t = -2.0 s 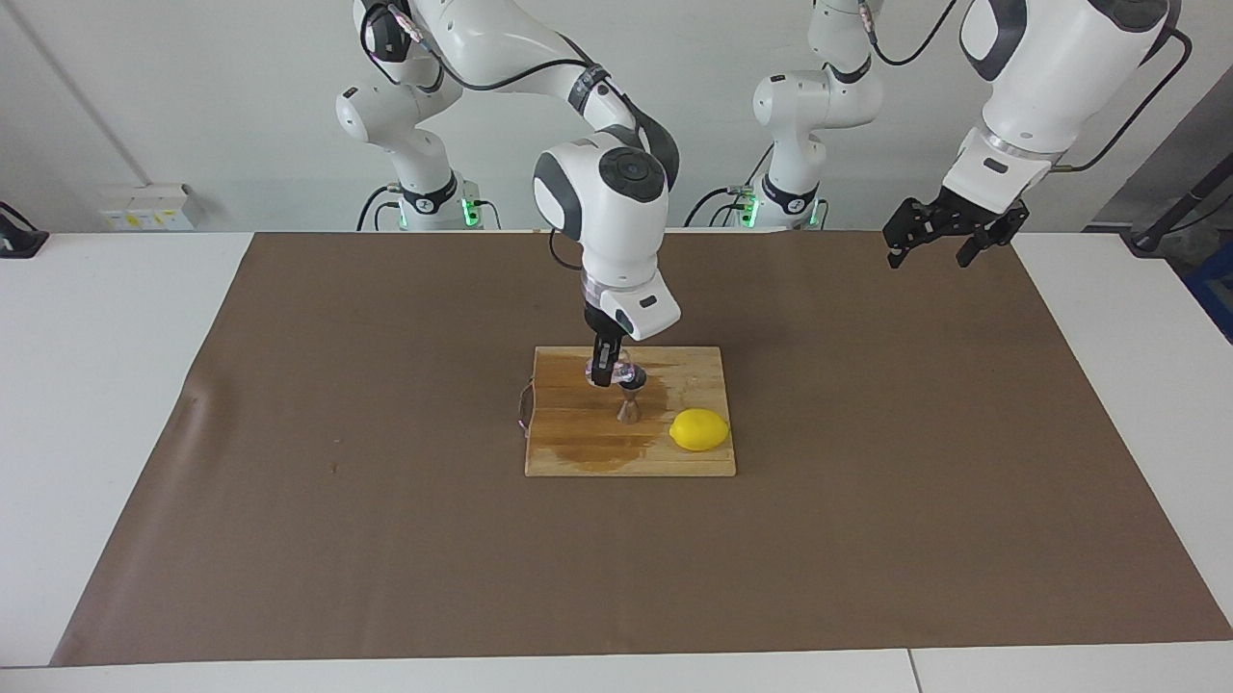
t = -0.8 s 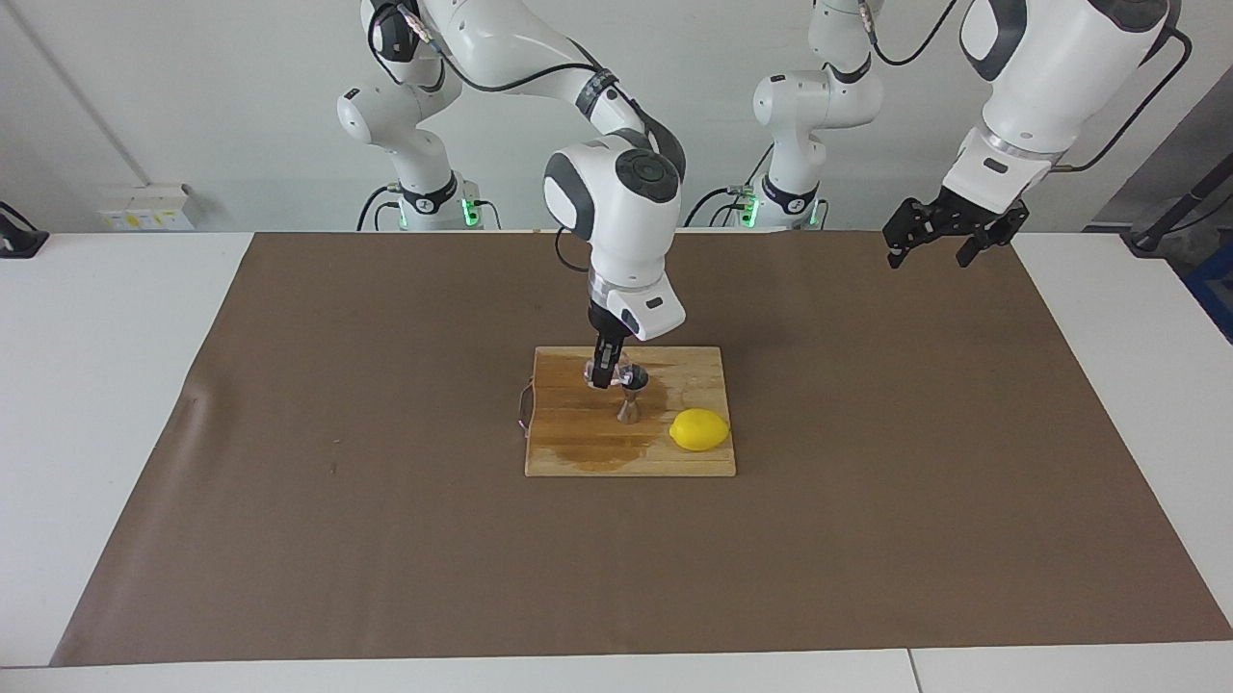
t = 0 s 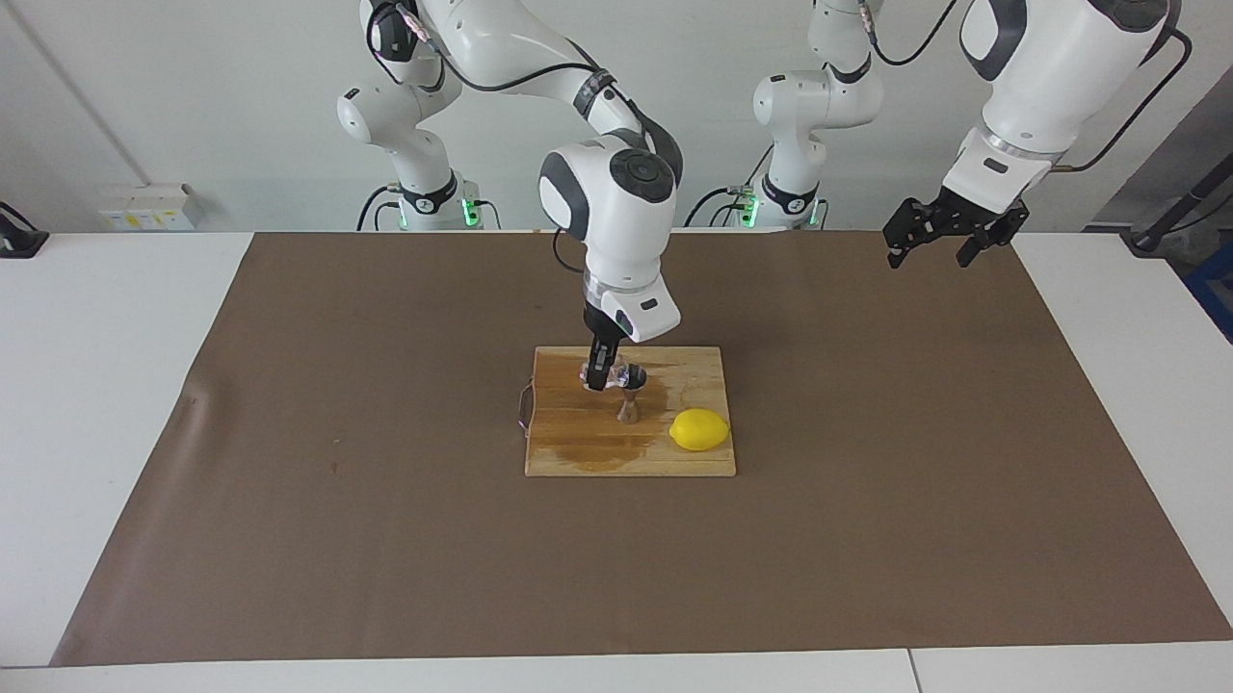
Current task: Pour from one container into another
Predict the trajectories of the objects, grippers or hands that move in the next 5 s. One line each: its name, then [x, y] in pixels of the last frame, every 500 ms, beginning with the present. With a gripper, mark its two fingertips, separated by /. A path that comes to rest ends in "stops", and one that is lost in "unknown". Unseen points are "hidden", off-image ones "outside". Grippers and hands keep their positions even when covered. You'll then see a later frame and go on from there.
small clear glass: [605, 375] [595, 373] [453, 402] [349, 401] [325, 401] [324, 414] [327, 416] [331, 408] [328, 408] [331, 419] [331, 420]
robot's right gripper: [595, 388]/[602, 365] [570, 385]/[583, 359] [446, 426]/[463, 396] [335, 422]/[352, 394] [298, 419]/[316, 394] [314, 439]/[330, 414] [326, 434]/[340, 409] [328, 427]/[338, 402] [331, 431]/[341, 406] [310, 447]/[335, 399] [269, 449]/[315, 399]

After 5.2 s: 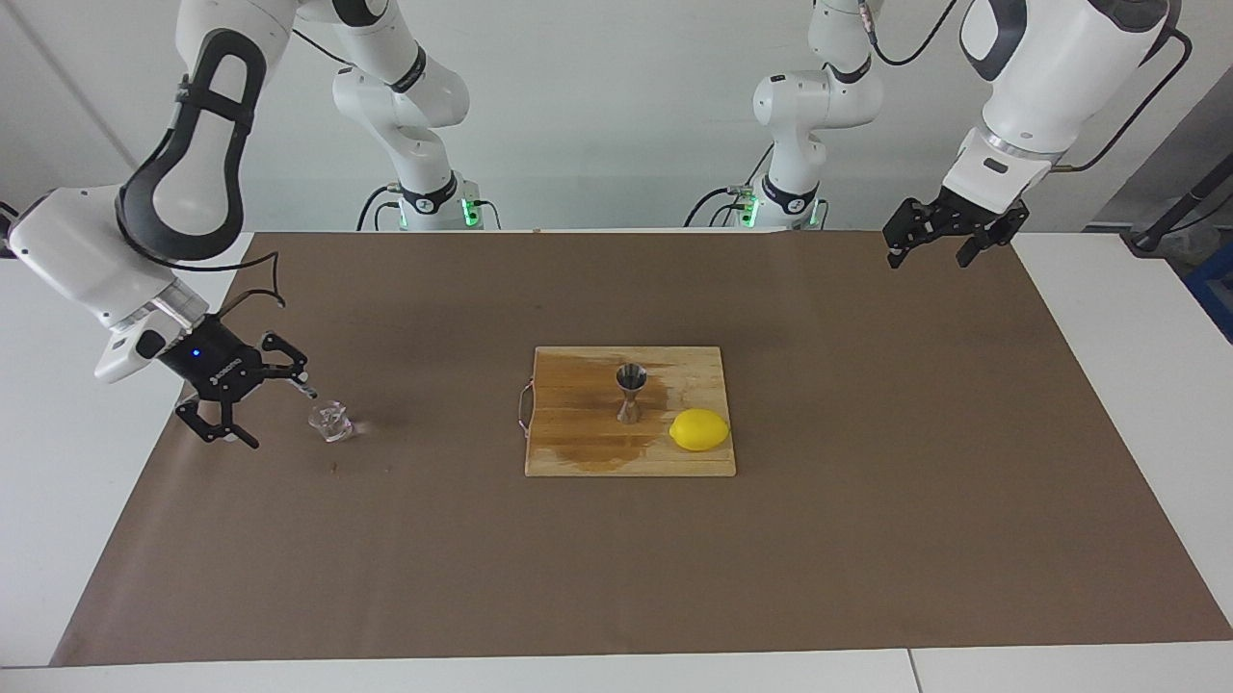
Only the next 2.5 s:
robot's right gripper: [257, 443]/[312, 398] [213, 411]/[286, 398] [210, 303]/[281, 306] [193, 246]/[262, 252] [219, 249]/[289, 252] [237, 248]/[310, 250]

